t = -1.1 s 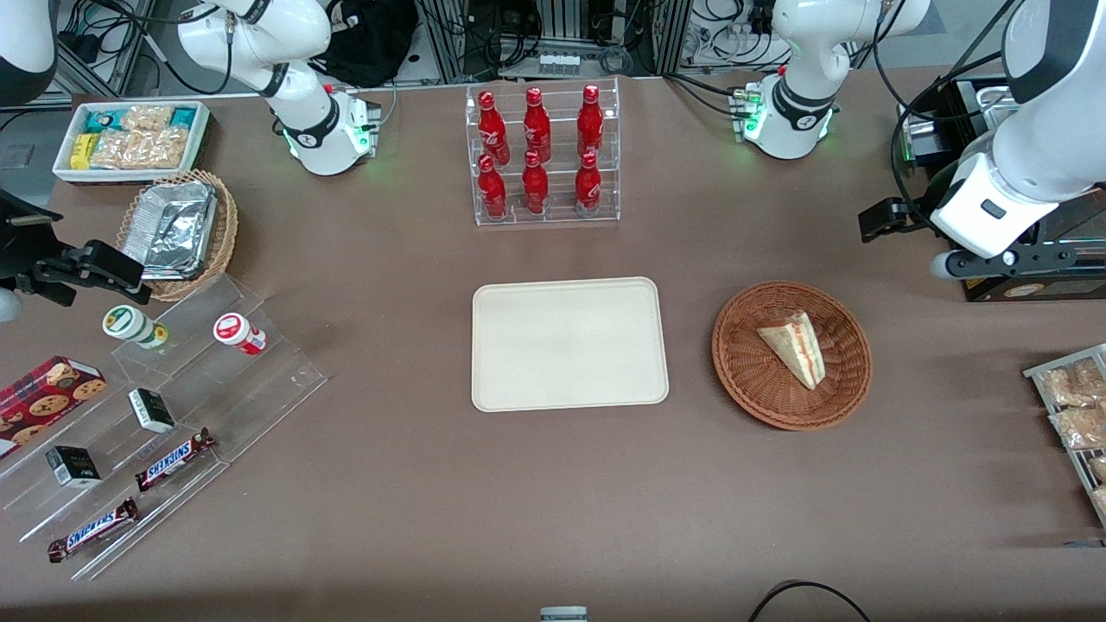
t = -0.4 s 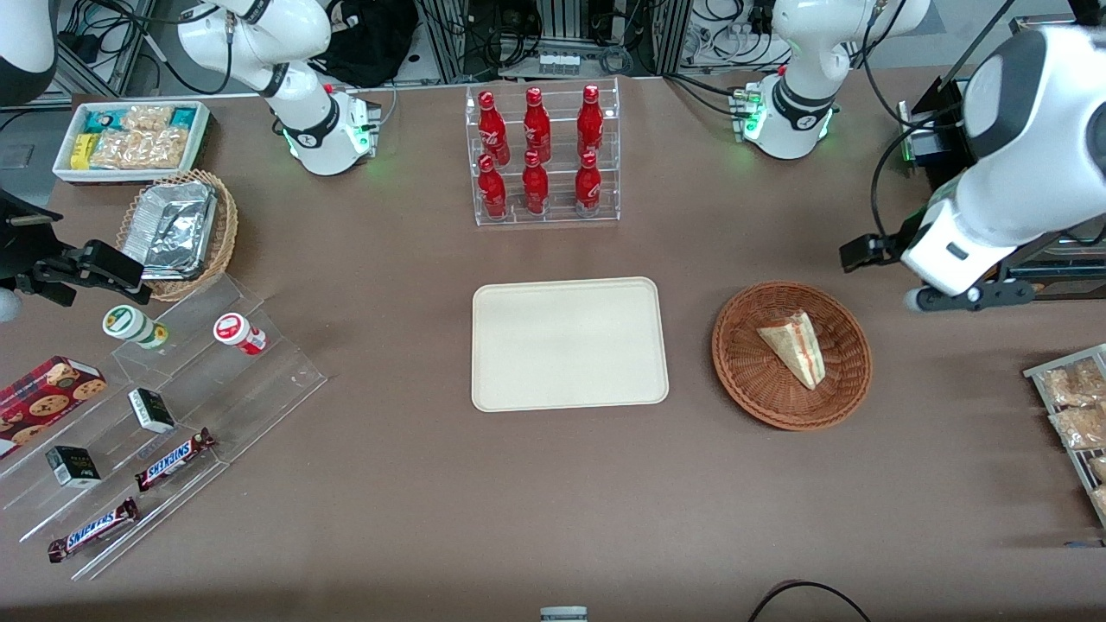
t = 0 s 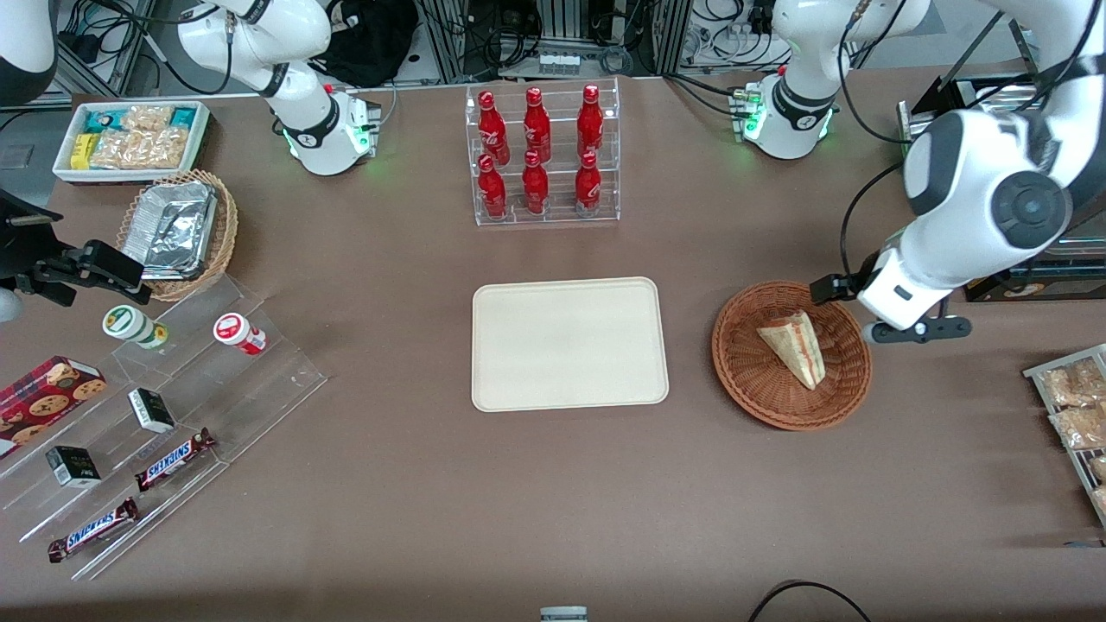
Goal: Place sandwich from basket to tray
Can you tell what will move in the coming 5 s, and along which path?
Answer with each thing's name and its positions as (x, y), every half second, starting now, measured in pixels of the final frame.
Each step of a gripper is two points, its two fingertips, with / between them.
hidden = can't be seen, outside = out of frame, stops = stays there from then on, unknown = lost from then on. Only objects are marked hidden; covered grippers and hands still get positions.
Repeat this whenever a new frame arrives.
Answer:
triangular sandwich: (797, 346) (797, 346) (797, 346) (797, 346) (797, 346) (798, 347) (784, 340) (730, 333) (655, 331) (590, 330) (581, 341)
gripper: (819, 300)/(874, 296) (799, 316)/(848, 308) (797, 331)/(836, 306) (787, 340)/(820, 309) (783, 343)/(814, 312) (782, 337)/(796, 322) (798, 322)/(804, 318) (717, 305)/(725, 303) (644, 296)/(651, 295) (582, 298)/(589, 297) (572, 317)/(579, 315)

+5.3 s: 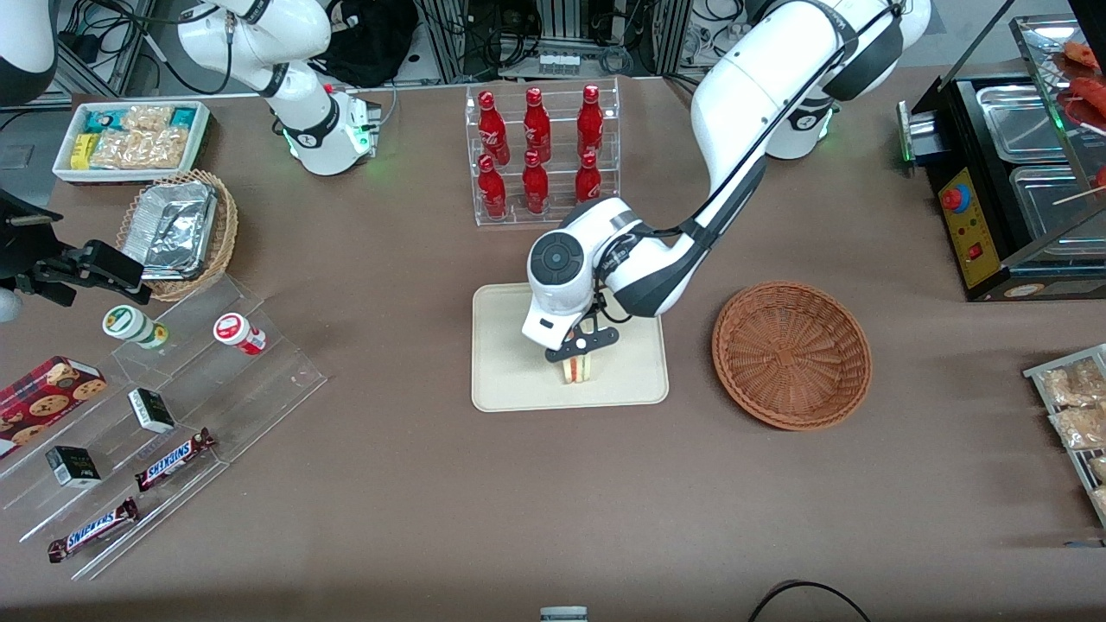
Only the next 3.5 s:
gripper: (569, 324)/(576, 322) (558, 328)/(579, 321) (554, 315)/(602, 298) (615, 324)/(664, 299) (693, 330)/(745, 306) (759, 306)/(817, 292) (814, 265)/(877, 259) (897, 229)/(964, 229)

